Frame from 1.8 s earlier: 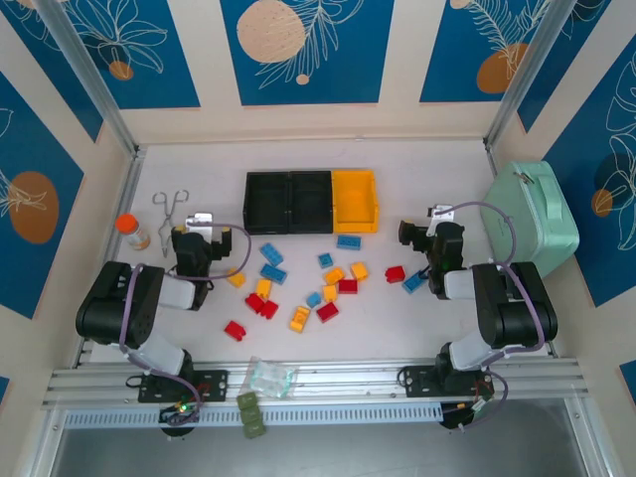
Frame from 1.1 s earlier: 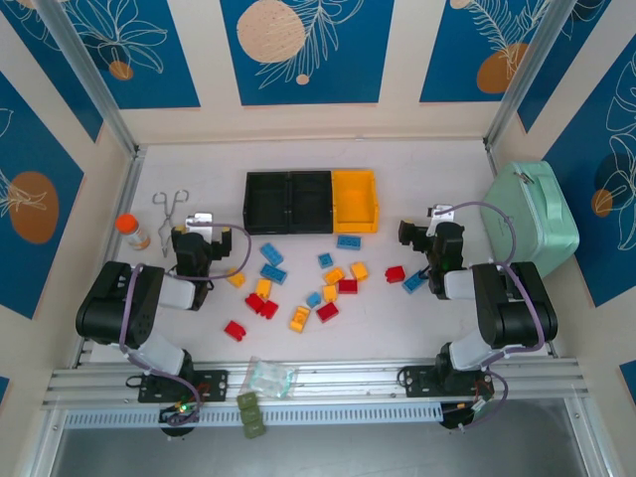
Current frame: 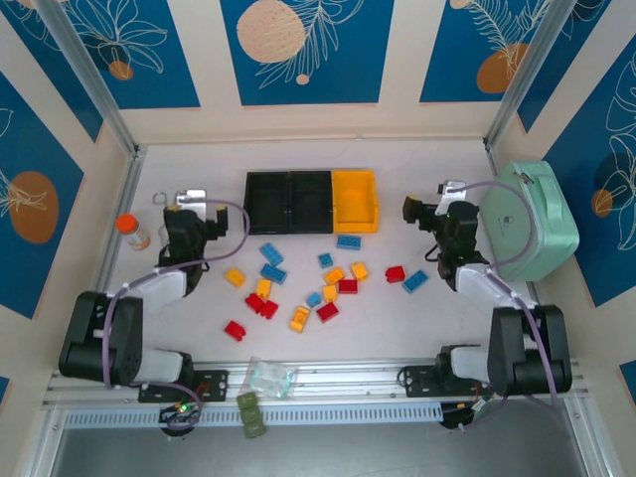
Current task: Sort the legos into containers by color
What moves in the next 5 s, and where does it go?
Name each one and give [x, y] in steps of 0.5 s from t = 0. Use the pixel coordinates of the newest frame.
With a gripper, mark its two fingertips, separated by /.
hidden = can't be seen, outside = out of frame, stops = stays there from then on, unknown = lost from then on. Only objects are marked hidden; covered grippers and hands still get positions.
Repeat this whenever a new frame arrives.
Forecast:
small yellow lego brick: [359, 271] [359, 271] [359, 271] [359, 271] [361, 268] [355, 225] [353, 210] stops
robot's left gripper: [179, 208]/[216, 208] [208, 221]/[231, 212] [240, 261]/[258, 256] [253, 287]/[271, 283] [254, 286]/[272, 281] [260, 287]/[279, 282] [261, 288]/[280, 283] [260, 285]/[279, 280] [261, 282]/[280, 278] [290, 283]/[308, 283] [299, 286]/[318, 287]
robot's right gripper: [415, 199]/[449, 202] [426, 207]/[446, 223] [372, 258]/[392, 262] [351, 266]/[371, 265] [356, 264]/[365, 263] [348, 209]/[357, 209] [350, 208]/[361, 208] [349, 203]/[365, 204] [358, 232]/[378, 233] [384, 260]/[406, 262] [383, 268]/[405, 270]

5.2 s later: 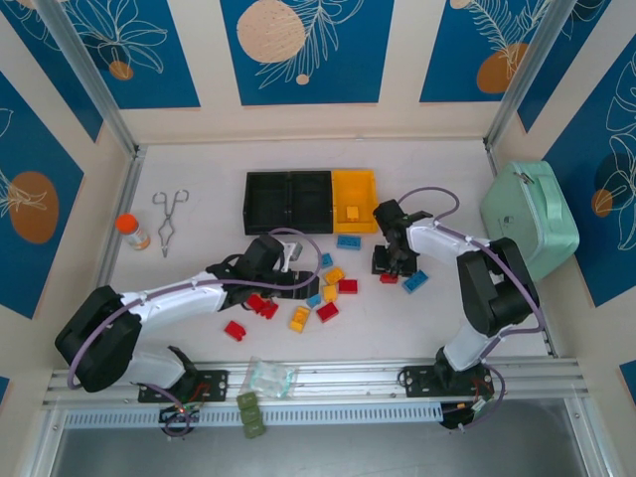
small red lego brick: [390, 276] [373, 258] [328, 224] [309, 211] [309, 213] [308, 197] stops
robot's left gripper: [299, 286]/[318, 287] [289, 285]/[309, 285] [258, 279]/[279, 275] [246, 284]/[267, 279] [243, 287]/[264, 281] [240, 290]/[261, 284] [244, 281]/[266, 276] [252, 262]/[277, 257] [260, 258]/[280, 253] [265, 258]/[275, 256] [262, 245]/[272, 244]
robot's right gripper: [382, 273]/[398, 274] [367, 255]/[380, 255] [321, 222]/[334, 221] [304, 208]/[316, 207] [303, 211]/[318, 209] [307, 213]/[325, 211] [328, 238]/[347, 236] [351, 267]/[370, 267] [354, 271]/[372, 272] stops

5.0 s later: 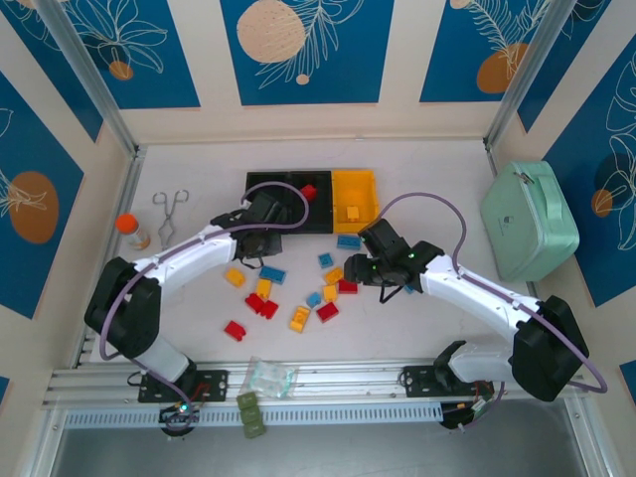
robot's left gripper: [262, 246]/[272, 244] [270, 217]/[279, 216] [265, 213]/[274, 212] [261, 214]/[278, 213] [257, 215]/[275, 212] [260, 254]/[278, 253] [254, 283]/[272, 280] [256, 282]/[273, 278] [257, 282]/[274, 278] [267, 281]/[284, 277] [276, 275]/[294, 272]
robot's right gripper: [352, 272]/[369, 273] [349, 274]/[367, 275] [349, 274]/[367, 275] [350, 274]/[368, 275] [351, 273]/[373, 274] [342, 270]/[364, 268] [329, 271]/[350, 264] [325, 278]/[344, 271] [329, 276]/[343, 271] [337, 240]/[352, 237] [348, 210]/[363, 210]

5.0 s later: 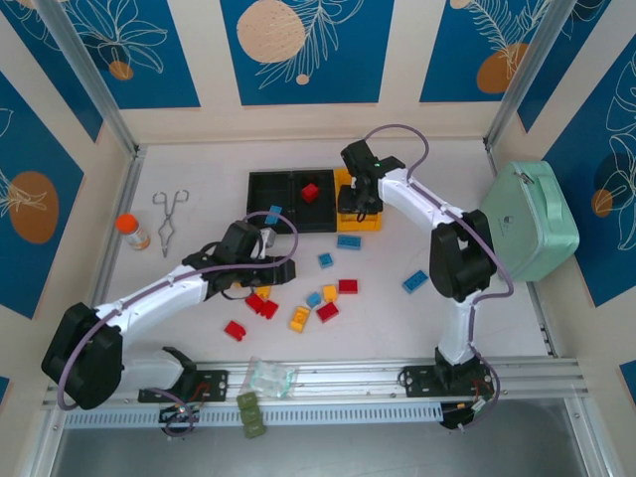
robot's left gripper: [276, 275]/[294, 272] [278, 276]/[295, 274] [278, 277]/[295, 274] [271, 276]/[289, 274] [262, 281]/[281, 279] [274, 280]/[292, 279] [286, 283]/[305, 282] [287, 283]/[305, 282] [258, 282]/[277, 278] [231, 292]/[249, 283] [229, 296]/[247, 287]
robot's right gripper: [348, 209]/[363, 209] [350, 194]/[365, 195] [347, 194]/[366, 196] [347, 193]/[366, 194] [350, 216]/[371, 217] [381, 255]/[405, 261] [404, 280]/[426, 290] [406, 282]/[416, 286] [358, 240]/[368, 242] [290, 219]/[300, 219] [265, 216]/[275, 216]

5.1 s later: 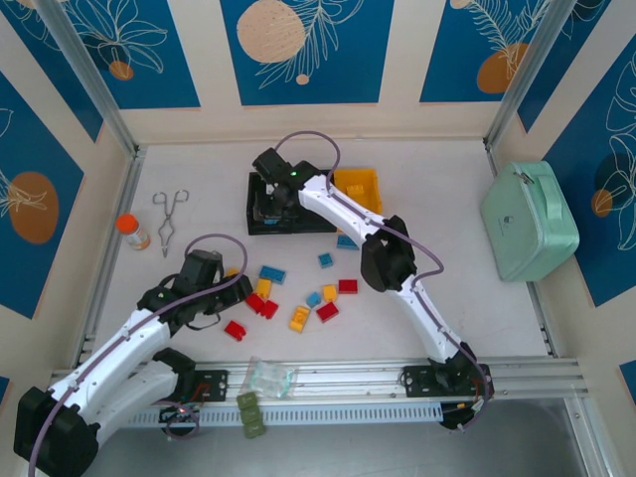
robot's left gripper: [229, 296]/[247, 287] [229, 296]/[247, 287] [225, 298]/[245, 288] [222, 290]/[244, 278] [225, 282]/[243, 271] [232, 276]/[241, 270] [259, 248]/[269, 244] [310, 226]/[320, 225] [348, 210]/[358, 210] [364, 209]/[373, 209] [362, 210]/[378, 210]
robot's right gripper: [263, 216]/[273, 216] [258, 218]/[273, 218] [278, 222]/[294, 221] [314, 256]/[333, 255] [327, 276]/[346, 275] [326, 275]/[344, 275] [338, 269]/[356, 271] [378, 264]/[395, 270] [385, 270]/[402, 278] [393, 272]/[409, 281] [395, 273]/[410, 283]

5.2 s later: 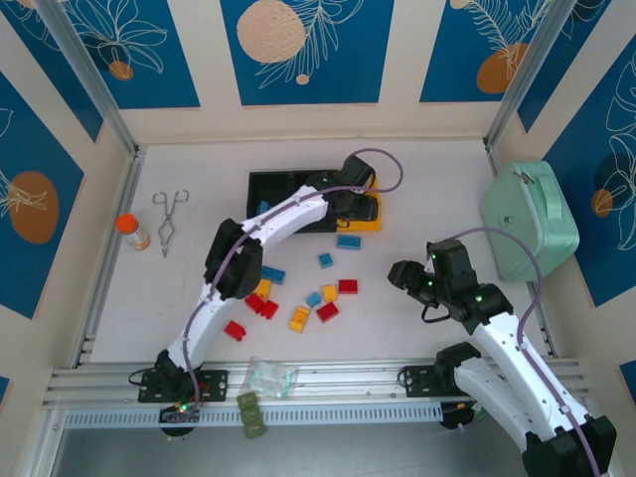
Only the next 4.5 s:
rectangular red lego brick: [348, 286] [348, 286] [348, 286] [348, 286] [350, 284] [338, 263] [316, 226] [310, 215] stops
robot's left gripper: [356, 213]/[372, 214] [326, 231]/[343, 233] [280, 272]/[299, 273] [272, 284]/[291, 283] [273, 283]/[292, 282] [268, 285]/[286, 283] [250, 289]/[269, 285] [246, 293]/[265, 287] stops
robot's right gripper: [394, 274]/[409, 283] [371, 282]/[392, 288] [349, 283]/[373, 287] [341, 278]/[364, 282] [346, 280]/[361, 282] [334, 252]/[348, 254] [311, 218]/[325, 219] [304, 208]/[318, 209] [302, 210]/[320, 212] [305, 207]/[324, 209]

